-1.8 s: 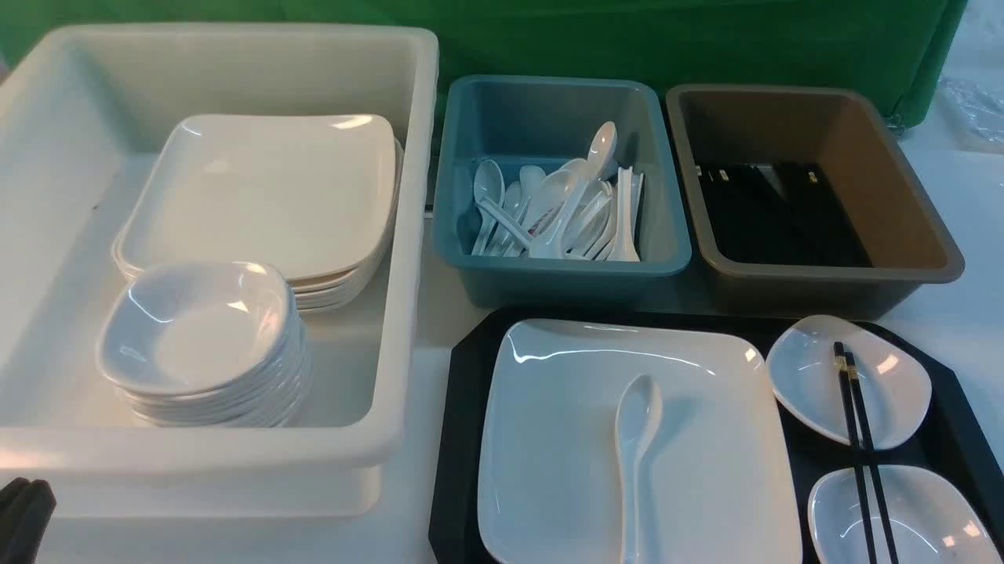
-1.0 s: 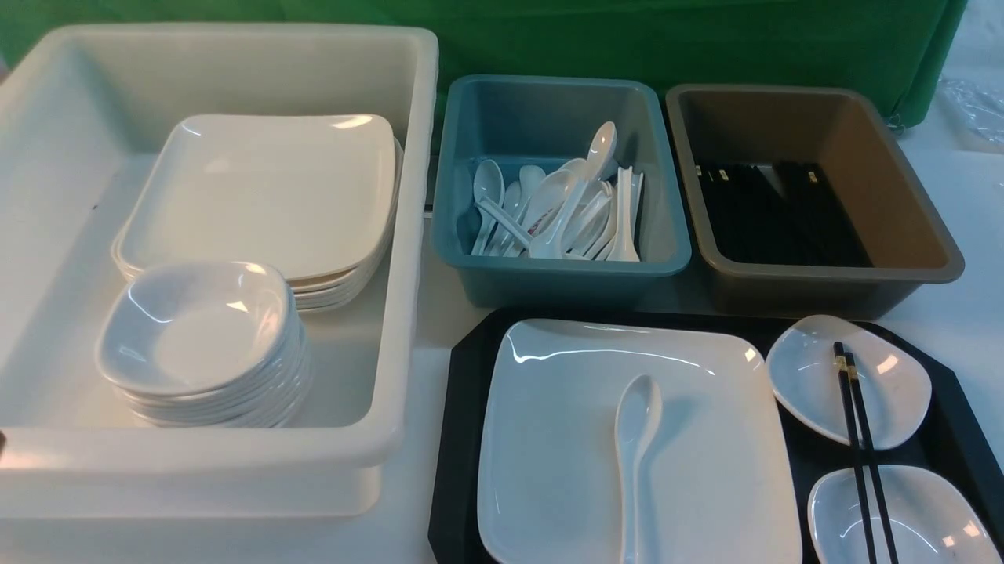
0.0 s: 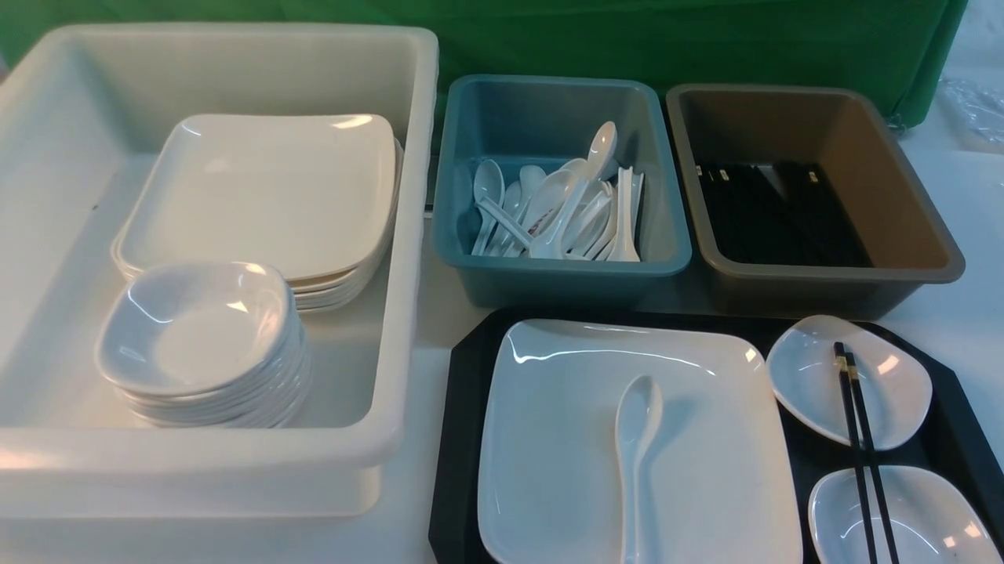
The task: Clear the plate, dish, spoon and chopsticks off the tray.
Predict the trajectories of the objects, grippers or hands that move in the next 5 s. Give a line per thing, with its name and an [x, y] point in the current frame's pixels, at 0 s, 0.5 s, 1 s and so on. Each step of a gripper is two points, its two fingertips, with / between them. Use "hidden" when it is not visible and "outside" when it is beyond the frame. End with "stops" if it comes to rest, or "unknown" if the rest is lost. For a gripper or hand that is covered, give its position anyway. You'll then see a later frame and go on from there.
black chopsticks: [864, 457] [864, 457] [864, 457] [864, 457] [864, 457] [881, 466] [898, 362] [863, 170] [821, 143] [800, 213] [800, 213]
robot's left gripper: outside [77, 318]/[80, 317] [384, 300]/[384, 300] [624, 352]/[624, 352] [627, 320]/[628, 321] [645, 277]/[647, 278] [658, 241]/[659, 242] [652, 2]/[654, 3] [619, 85]/[621, 86] [599, 179]/[601, 180] [619, 478]/[621, 480]
robot's right gripper: outside outside [936, 362]/[938, 362] [855, 349]/[909, 358] [822, 391]/[874, 402] [838, 403]/[855, 407] [839, 337]/[857, 339] outside [810, 57]/[826, 59] [800, 80]/[851, 87] outside

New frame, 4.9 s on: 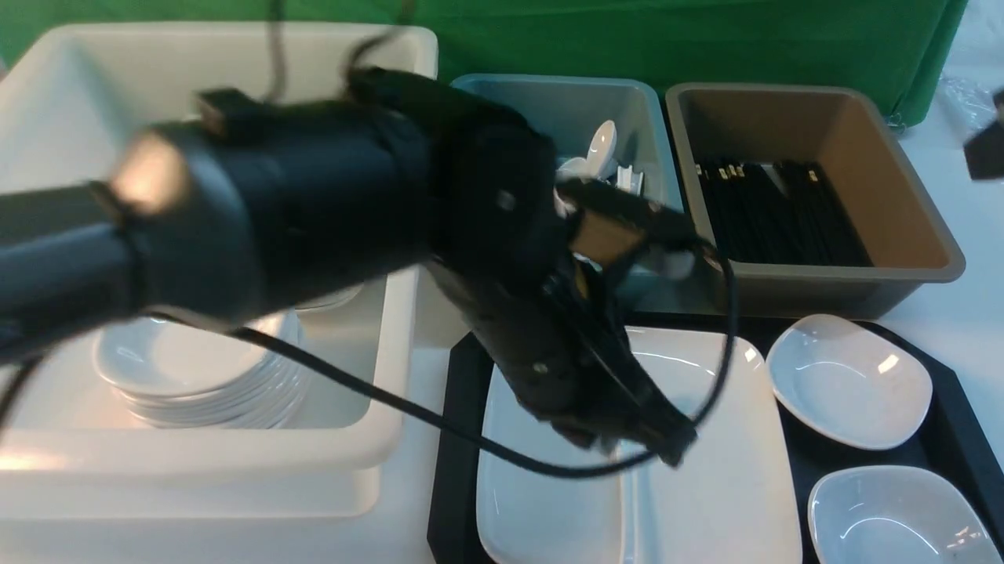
white soup spoon: [635, 462] [635, 462] [632, 426] [616, 244] [601, 63] [592, 154] [587, 185] stops
small white dish: [902, 528] [902, 528] [902, 528] [902, 528] [902, 528] [902, 528] [902, 528] [902, 528] [907, 519] [910, 429] [627, 219]
robot's left gripper: [610, 426]/[612, 427] [619, 499]/[642, 515] [613, 514]/[646, 537] [668, 336]/[671, 337] [580, 125]/[587, 126] [518, 152]/[552, 159] [447, 151]/[449, 152] [333, 301]/[336, 302] [298, 299]/[300, 299] [301, 288]/[303, 288] [87, 226]/[90, 226]
robot's right gripper: [985, 163]/[989, 162] outside outside outside outside outside outside outside outside [892, 444]/[899, 438] [632, 238]/[638, 231]

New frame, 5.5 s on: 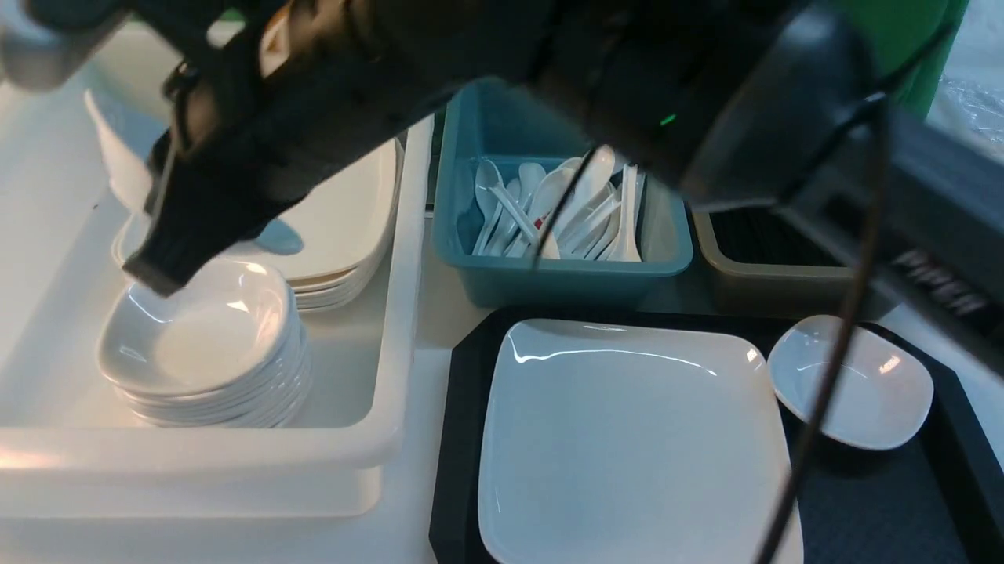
small white dish: [180, 180] [177, 287] [190, 321] stops
small white dish: [849, 382] hidden [849, 382] [849, 382] [849, 382] [856, 384] [891, 368] [838, 243] [468, 158] [166, 243] [175, 268]
robot's left gripper: outside outside outside [104, 224]/[106, 224] [387, 289]/[389, 290] [576, 349]/[578, 350] [575, 342]/[577, 343] [451, 218]/[453, 218] outside outside outside
robot's right gripper: [171, 209]/[178, 201] [154, 326]/[172, 296] [226, 280]/[278, 209] [794, 139]/[801, 134] [860, 443]/[926, 410] [808, 452]/[862, 421] [829, 408]/[840, 401] [869, 230]/[877, 225] [363, 166]/[370, 158] [156, 299]/[162, 288] [137, 334]/[199, 251]

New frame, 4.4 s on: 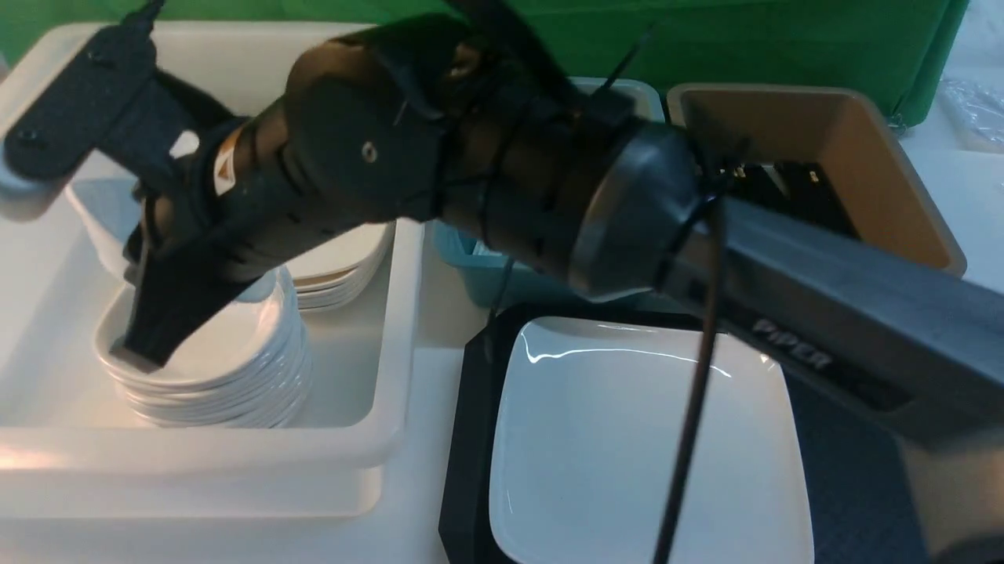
small white dish: [165, 238] [173, 263] [181, 287] [190, 312] stops
large white square plate: [648, 448] [648, 448] [648, 448] [648, 448] [648, 448] [648, 448] [653, 444] [681, 424] [708, 403] [732, 352] [653, 160]
robot's left gripper: outside outside outside [36, 188]/[39, 188] [37, 188]/[40, 188] [38, 188]/[41, 188] [38, 187]/[41, 188] [38, 187]/[41, 188] [38, 187]/[41, 188] [44, 187]/[47, 187] [17, 165]/[20, 165]
robot's right gripper: [148, 275]/[154, 266] [132, 344]/[188, 266] [554, 95]/[557, 92] [797, 324]/[798, 324] [770, 353]/[808, 355] [747, 370]/[798, 373] [721, 371]/[766, 370] [739, 363]/[759, 361] [797, 271]/[803, 269] [843, 204]/[850, 201] outside

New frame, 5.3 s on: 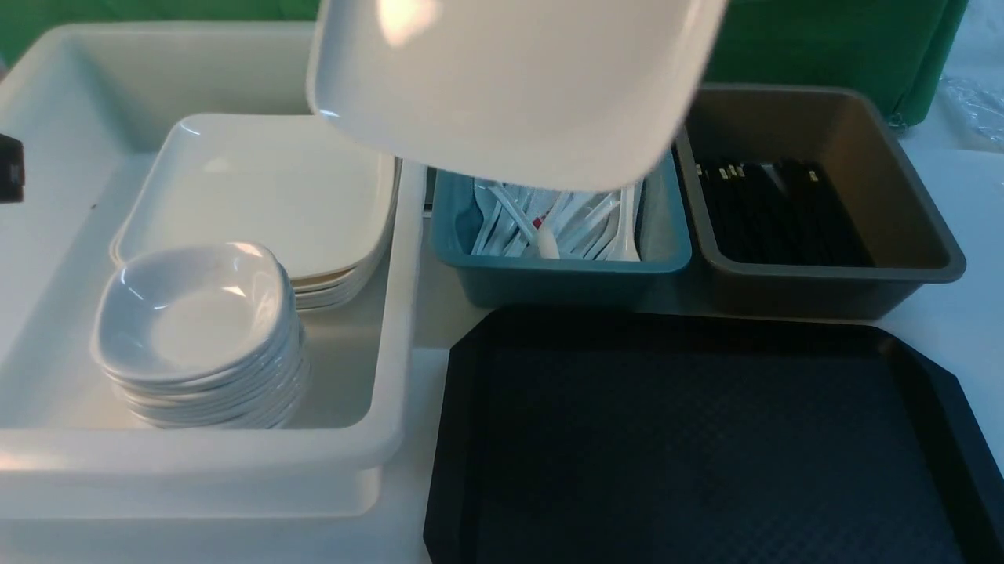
large white square plate: [521, 31] [267, 8] [245, 86] [254, 113] [231, 119] [219, 135] [225, 168] [231, 188] stops
robot's left gripper: outside outside outside outside outside outside outside outside outside [53, 167]/[55, 166] [56, 148]/[58, 148]

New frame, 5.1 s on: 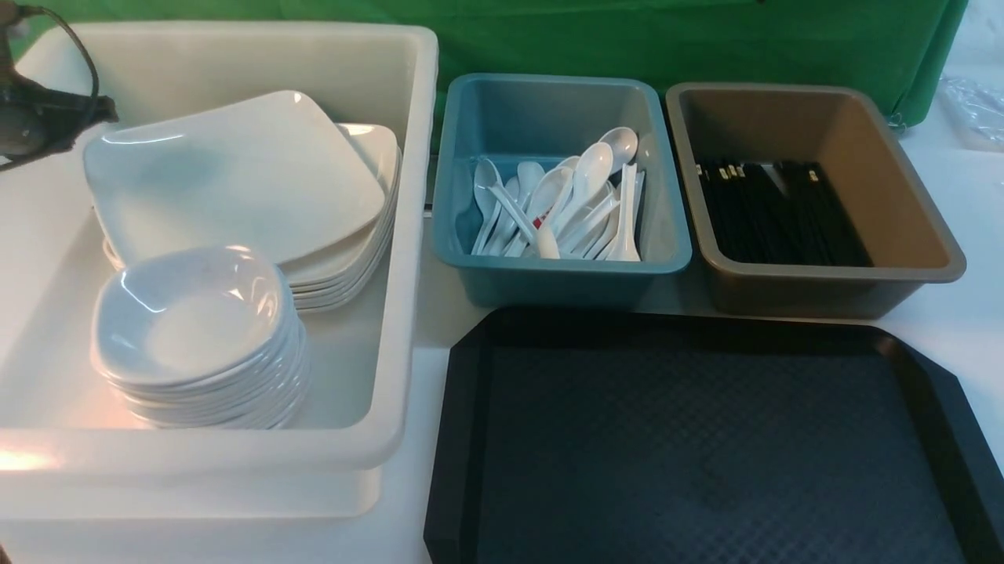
large white square plate: [232, 188] [254, 193] [254, 193] [254, 193] [254, 193] [254, 193] [253, 194] [253, 197] stops
robot's left gripper: [67, 136]/[69, 136] [152, 138]/[154, 138] [133, 146]/[135, 146] [111, 141]/[150, 135] [98, 159]/[162, 150] [125, 171]/[149, 167] [106, 156]/[110, 156] [89, 197]/[92, 196] [90, 221]/[93, 220] [46, 157]/[49, 157] [91, 187]/[93, 187]

